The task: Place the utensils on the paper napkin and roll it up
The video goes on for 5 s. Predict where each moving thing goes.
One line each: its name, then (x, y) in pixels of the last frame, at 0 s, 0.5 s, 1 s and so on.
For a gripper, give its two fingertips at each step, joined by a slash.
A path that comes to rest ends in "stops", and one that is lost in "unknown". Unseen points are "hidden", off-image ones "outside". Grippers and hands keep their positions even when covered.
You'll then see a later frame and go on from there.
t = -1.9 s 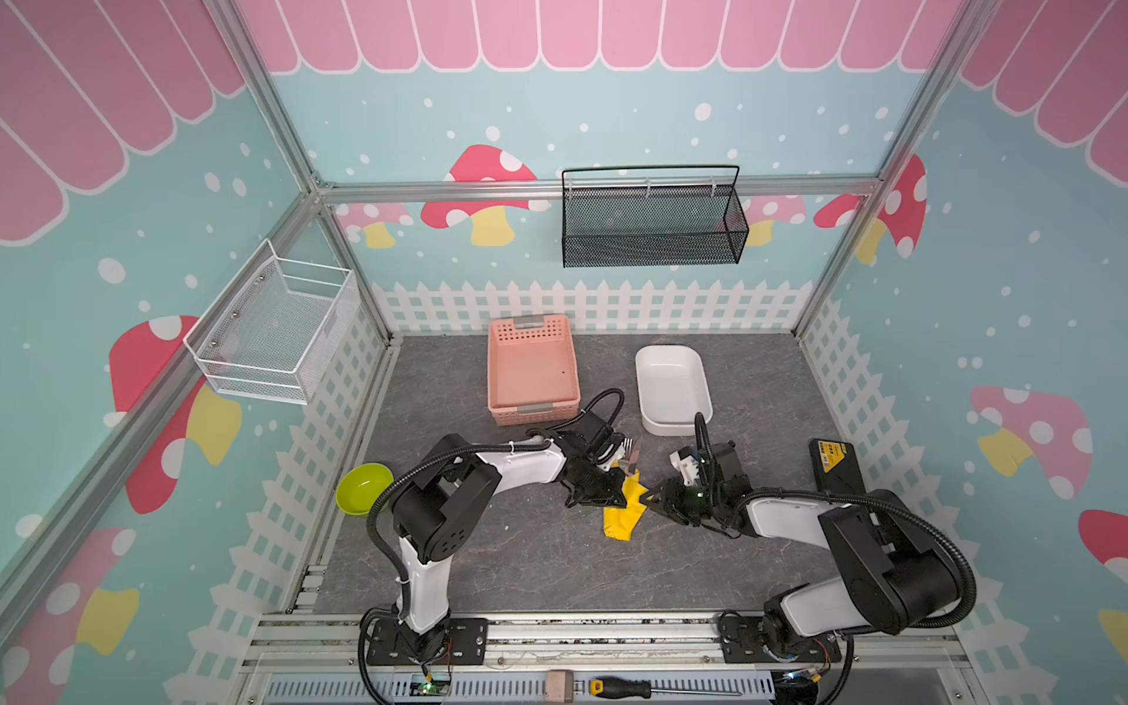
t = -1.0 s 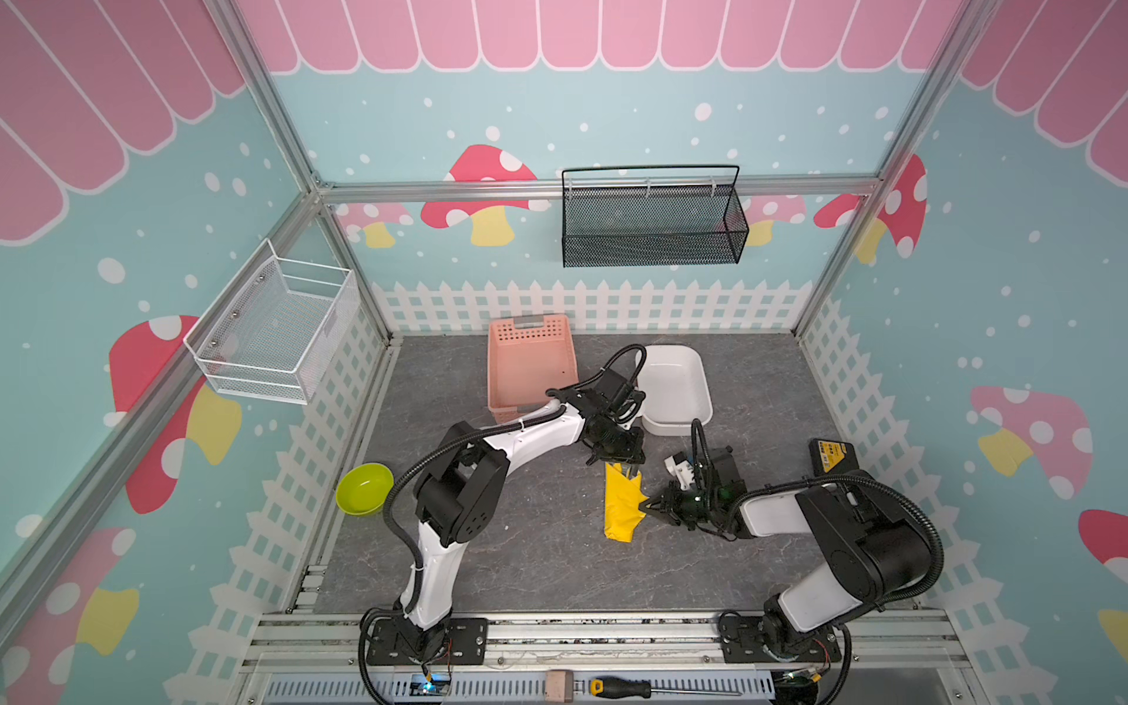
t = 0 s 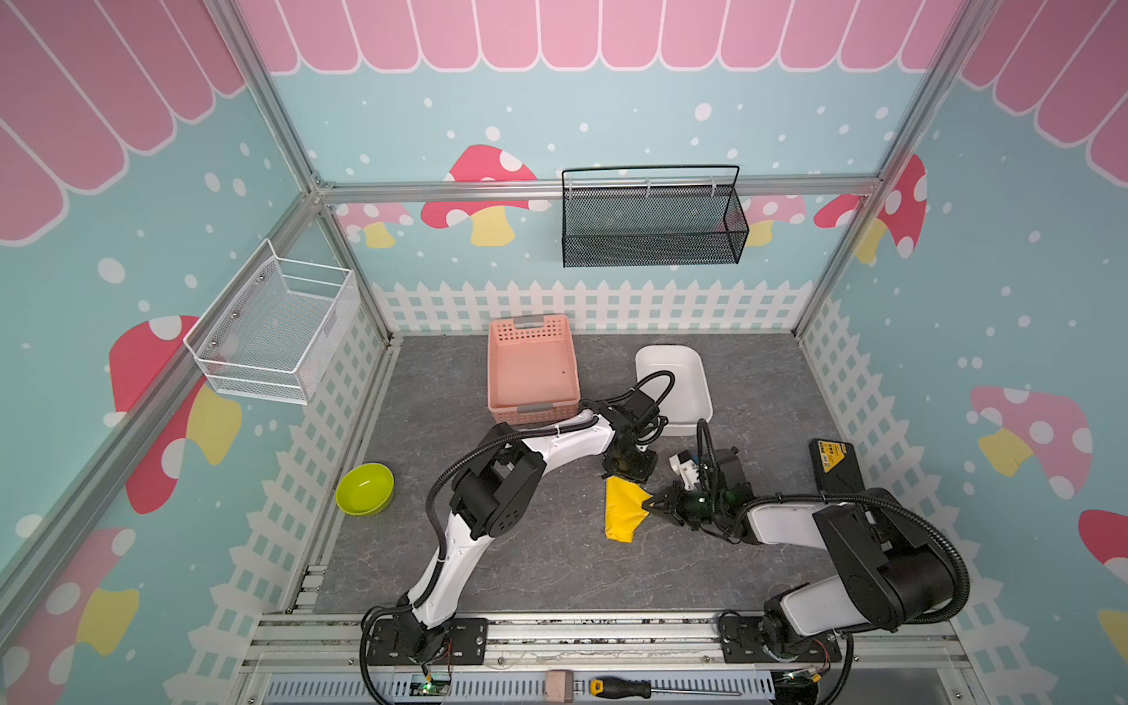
yellow paper napkin: (624, 506) (631, 510) (638, 513) (640, 515) (641, 516) (641, 516) (649, 515) (652, 515) (648, 515) (639, 517) (635, 518)
right gripper: (643, 502)/(643, 508) (652, 509)/(652, 514) (659, 511)/(659, 516) (662, 511)/(662, 516) (661, 510)/(661, 515) (659, 509)/(659, 515) (661, 498)/(661, 503) (668, 484)/(669, 491) (653, 502)/(653, 509) (647, 517)/(647, 522) (639, 520)/(639, 525)

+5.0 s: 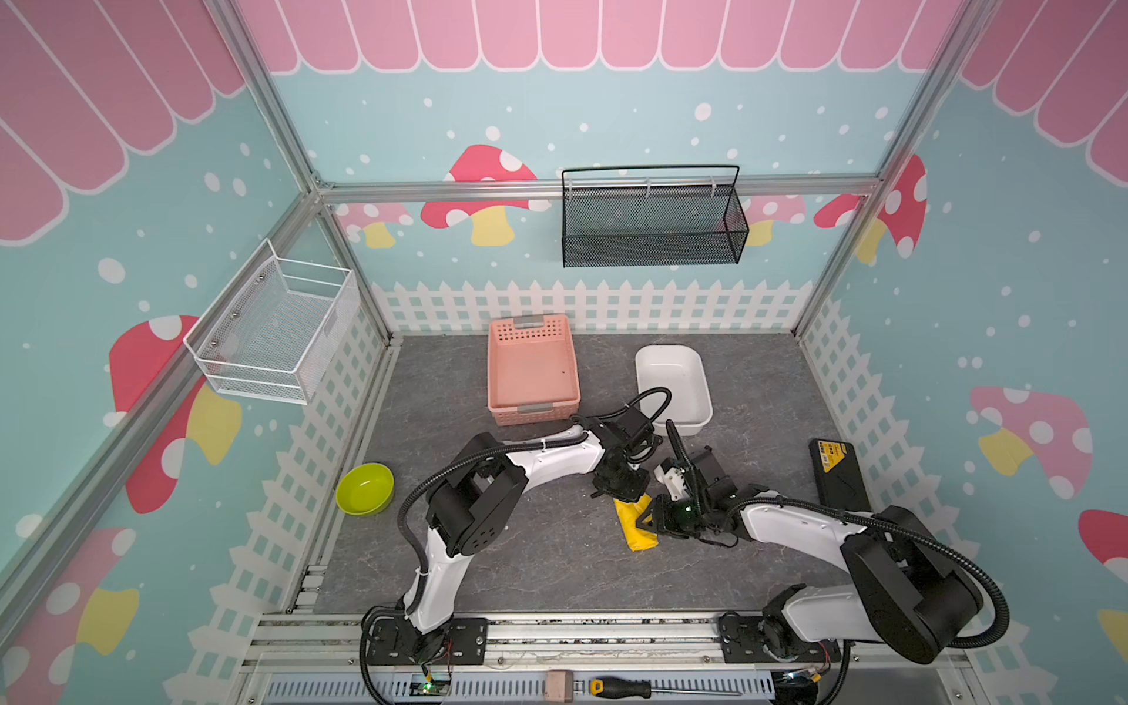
left gripper: (636, 501)/(629, 502) (633, 494)/(626, 496) (630, 495)/(623, 496) (631, 504)/(624, 506) (631, 504)/(624, 506) (631, 504)/(624, 506) (625, 497)/(618, 501) (612, 483)/(606, 490) (614, 496)/(604, 508) (624, 500)/(612, 516) (634, 509)/(621, 529)

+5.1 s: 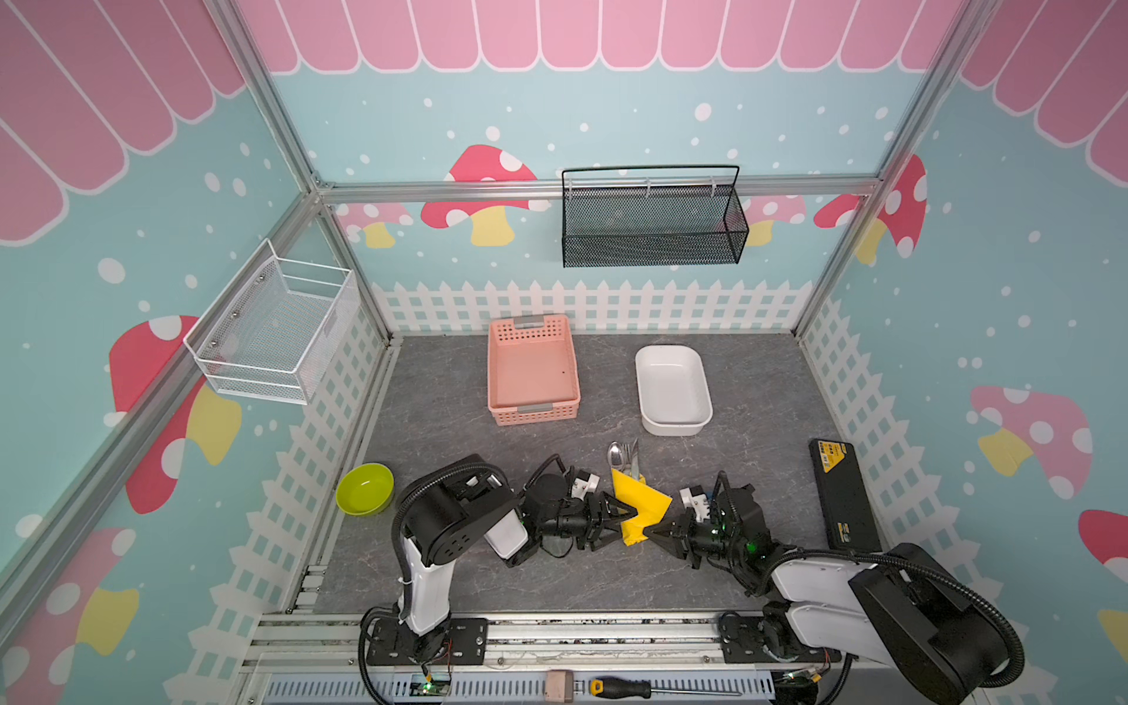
left gripper: (636, 511)/(622, 532) (640, 509)/(624, 536) (649, 516)/(639, 545) (652, 504)/(637, 537) (646, 481)/(629, 517) (647, 481)/(629, 509) (644, 484)/(633, 498) (638, 485)/(631, 492) (630, 482)/(626, 488) stops
right gripper: (643, 529)/(647, 534) (643, 527)/(647, 532) (645, 527)/(648, 532) (647, 525)/(650, 531) (647, 525)/(650, 531) (648, 525)/(652, 531) (649, 524)/(652, 530) (646, 525)/(650, 530) (652, 518)/(655, 524) (666, 498)/(671, 507) (651, 468)/(663, 494)

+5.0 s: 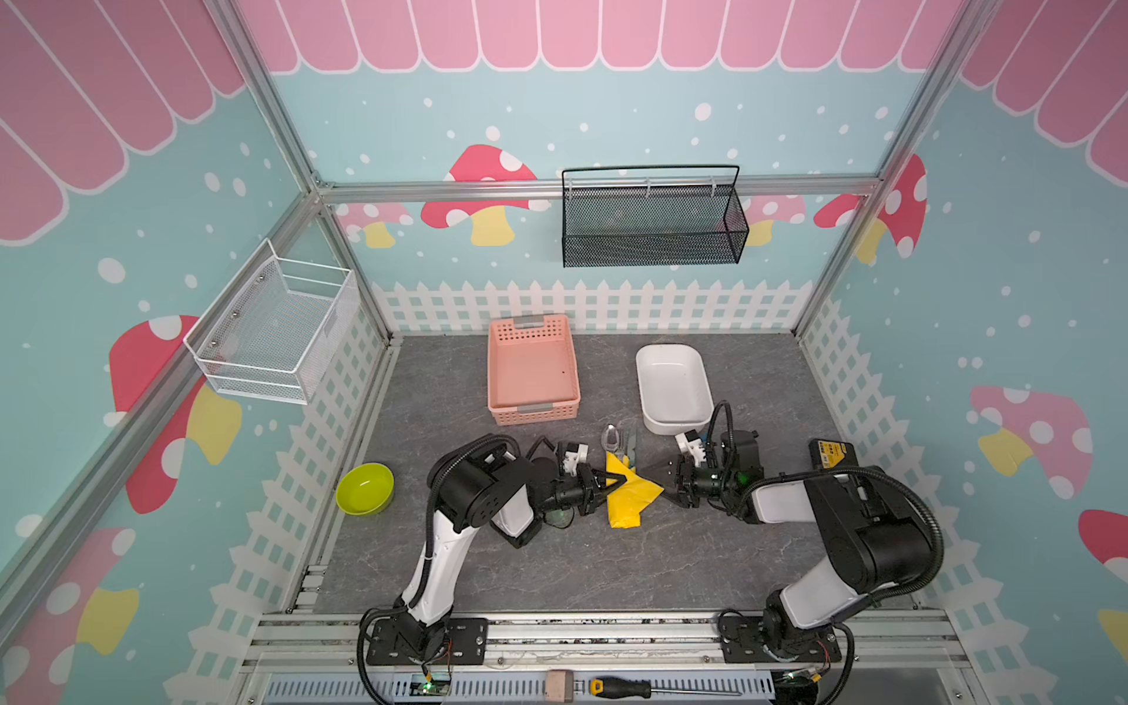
yellow paper napkin: (629, 492) (629, 492) (629, 492) (630, 475) (632, 435) (636, 401) (636, 391) (633, 388) (622, 375) (617, 362) (610, 347)
metal spoon: (617, 472) (617, 472) (617, 472) (618, 452) (620, 406) (622, 365) (620, 354) (616, 352) (605, 343) (594, 328) (580, 310)
metal fork: (624, 472) (623, 472) (622, 472) (623, 452) (625, 406) (627, 367) (626, 356) (624, 354) (614, 345) (604, 331) (592, 314)
metal knife: (629, 471) (629, 468) (628, 463) (629, 442) (632, 392) (638, 351) (637, 343) (638, 354) (628, 344) (617, 327) (610, 305)
left gripper: (626, 478)/(622, 483) (626, 478)/(622, 483) (626, 477)/(622, 482) (627, 459)/(624, 464) (632, 417)/(628, 423) (634, 383)/(631, 388) (632, 374)/(629, 379) (629, 373)/(627, 379) (620, 363)/(618, 368) (613, 349)/(611, 355) (604, 333)/(603, 340)
right gripper: (654, 467)/(665, 493) (629, 472)/(647, 490) (628, 471)/(635, 477) (629, 454)/(634, 459) (632, 412)/(636, 417) (637, 372)/(639, 378) (640, 352)/(641, 359) (642, 353)/(640, 364) (646, 363)/(630, 397) (628, 380)/(616, 409) (598, 400)/(610, 412)

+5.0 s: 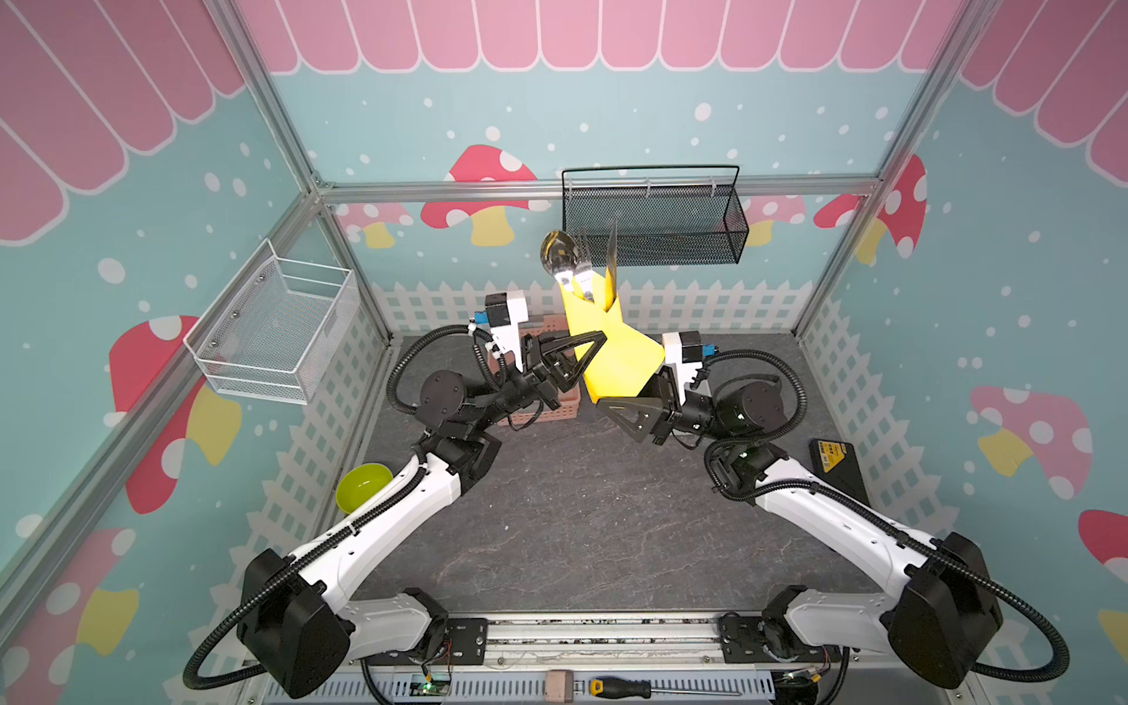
yellow paper napkin: (610, 347) (610, 347) (612, 351) (612, 357) (612, 358) (612, 356) (615, 369) (614, 373) (609, 370) (602, 365) (595, 359)
metal spoon: (580, 310) (580, 310) (583, 324) (580, 332) (581, 333) (582, 333) (593, 343) (598, 347) (595, 344) (587, 338) (580, 332)
metal fork: (592, 314) (589, 314) (583, 322) (580, 329) (580, 328) (580, 328) (596, 341) (602, 344) (598, 341) (591, 337) (583, 332)
metal knife: (610, 305) (607, 306) (609, 313) (607, 321) (606, 321) (606, 321) (620, 334) (625, 339) (620, 337) (612, 331) (603, 325)
left gripper: (604, 333)/(603, 340) (604, 335)/(603, 340) (597, 344)/(595, 350) (608, 347)/(607, 354) (614, 350)/(612, 356) (615, 347)/(613, 352) (622, 357)/(621, 364) (625, 362)/(623, 368) (622, 359)/(620, 364) (615, 352)/(613, 357) (608, 345)/(606, 350)
right gripper: (598, 400)/(610, 412) (598, 389)/(604, 397) (601, 394)/(604, 401) (601, 403)/(604, 408) (601, 401)/(603, 407) (598, 400)/(601, 407) (621, 388)/(622, 394) (633, 379)/(633, 384) (633, 373)/(631, 381) (627, 368)/(623, 381) (622, 364)/(615, 381)

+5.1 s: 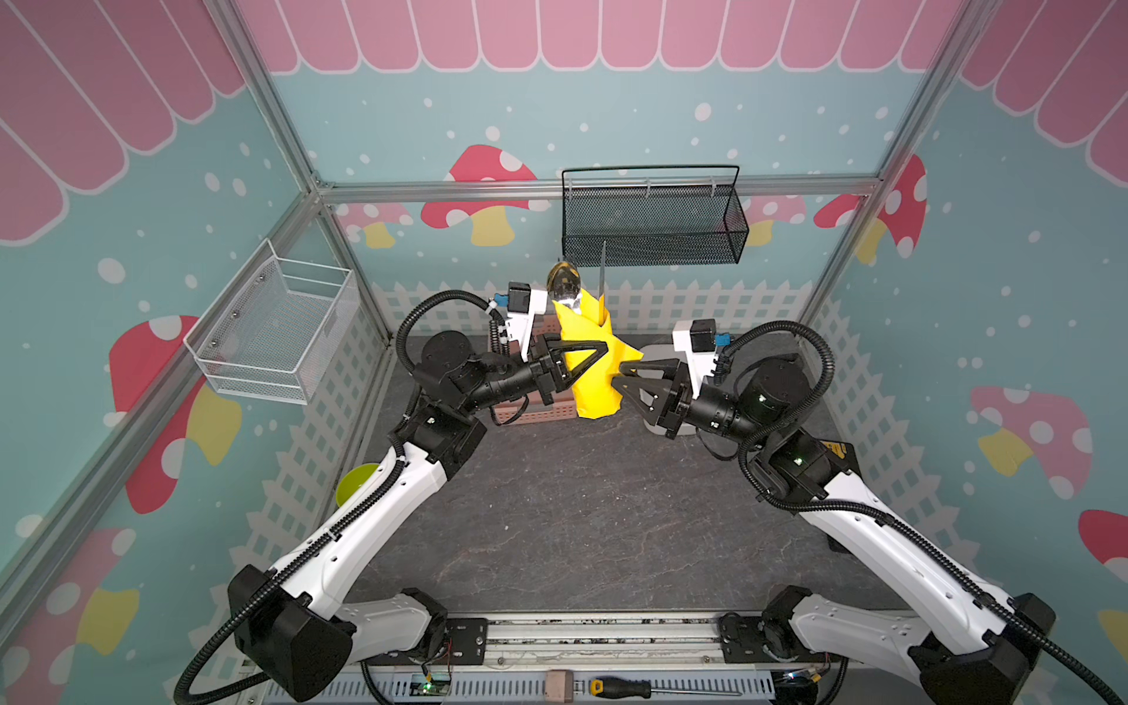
left gripper: (606, 344)/(604, 349) (608, 341)/(607, 346) (609, 337)/(608, 343) (608, 333)/(606, 340) (608, 333)/(606, 340) (610, 336)/(608, 342) (610, 343)/(608, 348) (611, 352)/(609, 358) (616, 363)/(614, 370) stops
right gripper: (620, 363)/(613, 381) (614, 369)/(609, 381) (608, 373)/(606, 380) (605, 370)/(605, 376) (599, 371)/(600, 377) (593, 375)/(595, 380) (590, 378)/(592, 384) (591, 382)/(593, 387) (592, 387)/(594, 392) (592, 386)/(594, 392) (598, 394)/(598, 400)

